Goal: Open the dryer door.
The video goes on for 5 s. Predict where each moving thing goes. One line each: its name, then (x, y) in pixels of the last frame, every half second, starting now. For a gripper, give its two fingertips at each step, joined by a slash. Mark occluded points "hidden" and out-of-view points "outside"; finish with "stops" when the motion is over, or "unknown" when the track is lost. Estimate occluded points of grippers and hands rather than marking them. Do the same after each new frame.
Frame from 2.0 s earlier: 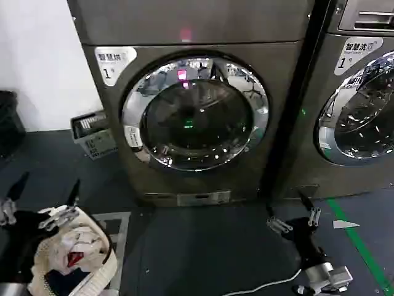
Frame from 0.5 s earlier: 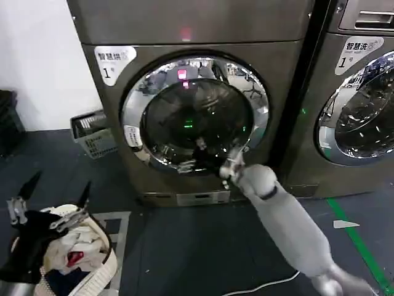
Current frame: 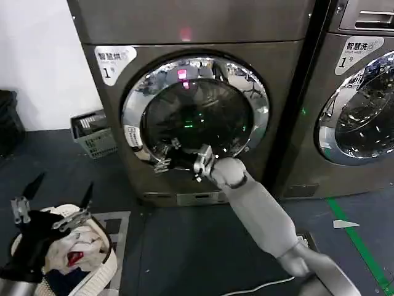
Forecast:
round chrome-rimmed dryer door: (196, 115) (196, 115) (196, 120) (196, 126) (203, 136) (214, 150) (229, 161) (265, 165) (301, 169) (331, 170) (337, 161)
left gripper: (44, 172)/(93, 182) (49, 174)/(96, 184) (58, 175)/(100, 185) (67, 175)/(103, 185) (91, 170)/(122, 182) (125, 161)/(151, 177) (160, 156)/(182, 175) (201, 165)/(222, 189) (243, 174)/(261, 203) (279, 180)/(296, 211) (296, 171)/(313, 201)
right gripper: (140, 161)/(158, 136) (130, 155)/(147, 133) (133, 173)/(145, 145) (135, 190)/(144, 157) (153, 215)/(158, 176) (182, 245)/(180, 199) (205, 269)/(198, 217) outside outside outside outside

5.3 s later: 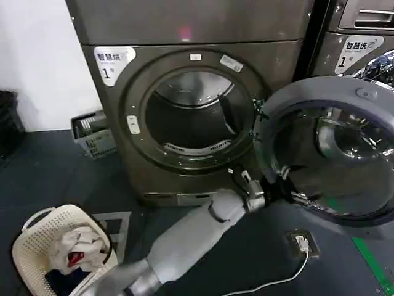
round chrome-rimmed dryer door: (340, 155) (340, 145) (339, 138) stops
left gripper: (306, 166)/(323, 195) (297, 160)/(315, 187) (295, 156)/(314, 182) (318, 162)/(337, 194) (299, 173)/(315, 210) (219, 187)/(231, 221) (152, 204)/(161, 237) (109, 218)/(115, 251) (67, 231)/(69, 265) (58, 233)/(59, 267) (51, 235)/(50, 269)

